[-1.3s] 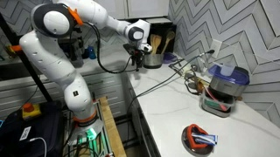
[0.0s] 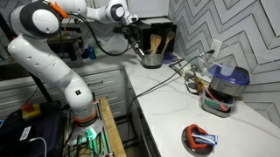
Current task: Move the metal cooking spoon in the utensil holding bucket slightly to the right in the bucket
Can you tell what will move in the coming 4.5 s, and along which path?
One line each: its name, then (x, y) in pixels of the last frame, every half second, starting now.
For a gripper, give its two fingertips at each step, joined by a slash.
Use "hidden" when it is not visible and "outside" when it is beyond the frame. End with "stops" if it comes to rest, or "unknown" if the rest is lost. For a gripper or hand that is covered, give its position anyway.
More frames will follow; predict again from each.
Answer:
gripper: (139, 45)/(132, 44) (140, 41)/(132, 41) (137, 36)/(129, 36) (138, 43)/(132, 42) (135, 43)/(134, 42) (137, 40)/(136, 40) (142, 39)/(141, 39) (138, 44)/(138, 44) (138, 47)/(135, 43) (141, 38)/(133, 34)

